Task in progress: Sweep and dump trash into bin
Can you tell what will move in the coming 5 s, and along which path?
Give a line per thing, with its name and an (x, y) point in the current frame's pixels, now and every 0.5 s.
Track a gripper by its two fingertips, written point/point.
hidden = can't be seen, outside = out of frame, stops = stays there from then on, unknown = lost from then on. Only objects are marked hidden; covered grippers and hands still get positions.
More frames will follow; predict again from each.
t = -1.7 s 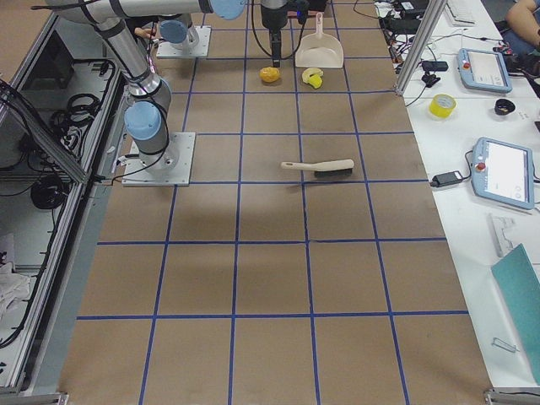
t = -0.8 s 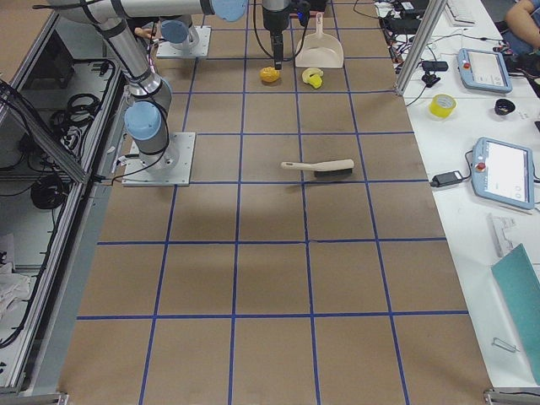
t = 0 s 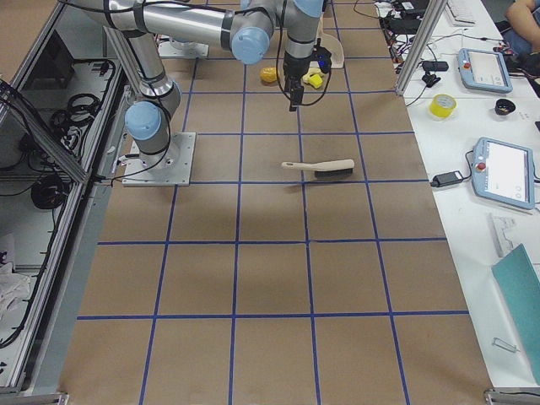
beige hand brush with black bristles: (323, 168) (323, 168) (323, 168) (323, 168) (323, 168) (323, 168) (323, 167) (322, 157) (320, 138) (318, 114) (316, 91)
robot's left gripper: outside (329, 3)/(313, 8) (332, 16)/(316, 19) (327, 23)/(311, 24) (324, 26)/(311, 27) (320, 28)/(314, 29) (318, 26)/(312, 27) (314, 26)/(308, 27) stops
robot's right gripper: (287, 93)/(292, 111) (292, 126)/(299, 144) (285, 152)/(292, 169) (285, 160)/(290, 175) (293, 162)/(298, 177) (295, 162)/(299, 176) (295, 165)/(298, 174) (296, 164)/(298, 169) (291, 133)/(292, 138) (281, 102)/(282, 106) (284, 83)/(284, 87)

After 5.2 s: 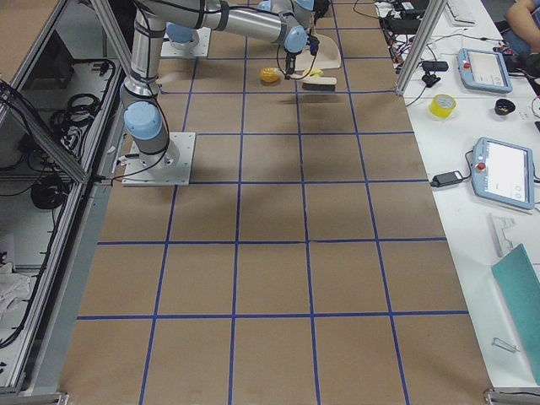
beige hand brush with black bristles: (315, 83) (315, 71) (315, 59) (308, 52) (276, 68) (256, 76) (255, 70) (265, 57) (272, 55) (280, 54) (288, 55)
beige dustpan: (316, 50) (315, 50) (314, 50) (309, 49) (291, 47) (279, 45) (275, 45) (276, 45) (281, 42) (286, 40) (290, 39)
orange bread-like lump: (270, 74) (270, 74) (270, 74) (270, 74) (270, 74) (270, 74) (274, 65) (284, 52) (291, 53) (299, 54) (305, 56)
yellow sponge piece: (316, 74) (315, 66) (313, 57) (309, 50) (293, 48) (282, 46) (280, 45) (285, 43) (289, 40) (293, 37) (296, 35)
pale yellow curved peel: (310, 73) (308, 65) (306, 57) (300, 50) (283, 45) (271, 43) (267, 43) (269, 42) (273, 40) (277, 37) (280, 35)
robot's left gripper: (314, 28)/(308, 28) (314, 27)/(308, 28) (314, 27)/(308, 27) (310, 24)/(304, 24) (296, 19)/(290, 18) (279, 21)/(273, 20) (277, 19)/(271, 19) (278, 20)/(271, 19) (280, 19)/(274, 18) (284, 15)/(278, 15) (286, 12)/(280, 12)
robot's right gripper: (287, 75)/(287, 79) (286, 64)/(286, 68) (289, 46)/(289, 50) (289, 45)/(289, 49) (258, 51)/(257, 54) (226, 70)/(224, 73) (231, 58)/(230, 61) (240, 46)/(239, 50) (245, 45)/(245, 49) (251, 47)/(251, 50) (263, 52)/(264, 55)

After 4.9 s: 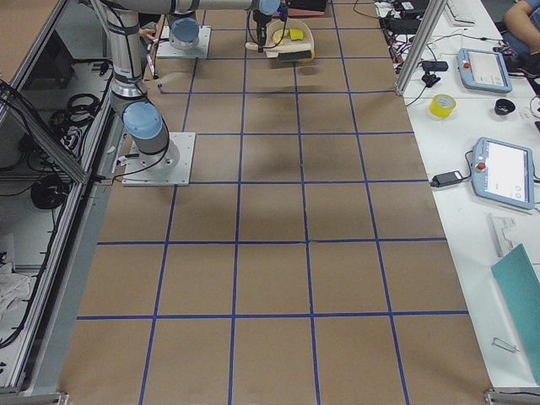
beige hand brush with black bristles: (286, 52) (294, 63) (302, 73) (307, 81) (299, 76) (294, 64) (293, 57) (295, 55) (303, 62) (311, 70) (316, 100)
beige dustpan: (289, 38) (292, 41) (294, 43) (295, 46) (295, 46) (295, 46) (296, 45) (298, 42) (306, 34) (314, 26) hidden
orange bread-like lump: (305, 55) (304, 60) (304, 65) (304, 69) (304, 68) (302, 54) (303, 49) (305, 43) (311, 36) (318, 29) hidden
yellow sponge piece: (296, 35) hidden hidden hidden hidden (302, 44) (302, 41) (304, 38) (311, 31) (318, 23) hidden
pale yellow curved peel: (280, 35) hidden hidden hidden hidden (285, 47) (286, 44) (286, 42) hidden hidden hidden
robot's left gripper: (286, 12)/(280, 13) (285, 13)/(279, 13) (290, 16)/(284, 16) (292, 20)/(286, 20) (292, 21)/(286, 21) (292, 21)/(286, 21) (292, 21)/(286, 21) (294, 19)/(288, 19) (295, 17)/(290, 17) (298, 10)/(292, 11) outside
robot's right gripper: (261, 50)/(261, 54) (265, 56)/(266, 59) (277, 72)/(278, 75) (284, 82)/(286, 85) (274, 74)/(274, 77) (267, 60)/(267, 64) (267, 51)/(267, 54) (270, 52)/(270, 56) (277, 56)/(277, 59) (285, 64)/(285, 67) (286, 91)/(286, 95)

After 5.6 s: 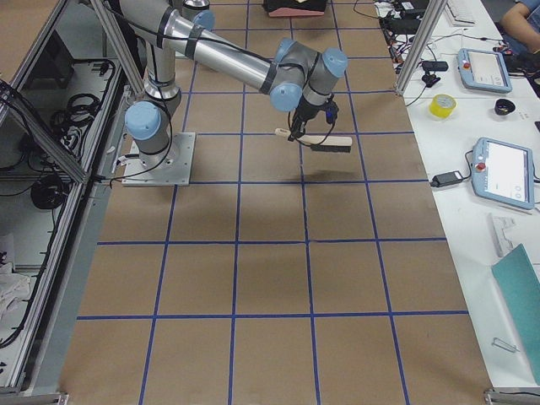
beige hand brush with black bristles: (321, 142) (324, 168) (326, 173) stops
beige dustpan: hidden hidden hidden hidden hidden hidden hidden hidden hidden (336, 7) (331, 19)
robot's left gripper: outside outside outside outside outside outside outside outside outside outside (331, 5)/(324, 6)
robot's right gripper: (290, 136)/(290, 141) (294, 166)/(294, 171) (297, 170)/(297, 176) (307, 164)/(308, 180) (315, 129)/(318, 146) (295, 80)/(300, 96) (286, 65)/(291, 81) stops

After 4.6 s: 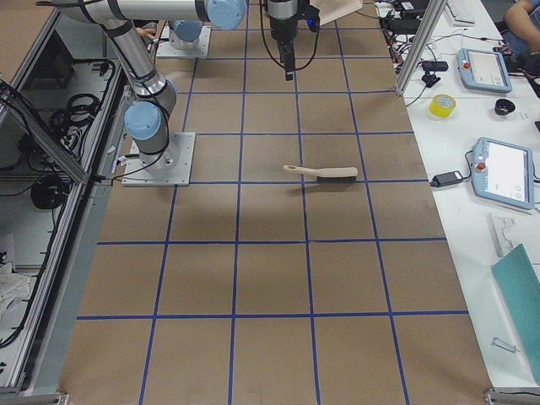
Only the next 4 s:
beige dustpan: (336, 7) (329, 23) (322, 38) (319, 47) stops
robot's left gripper: outside (330, 11)/(324, 11) (324, 23)/(318, 22) (323, 27)/(316, 27) (324, 22)/(315, 22) outside/(306, 1) outside outside outside

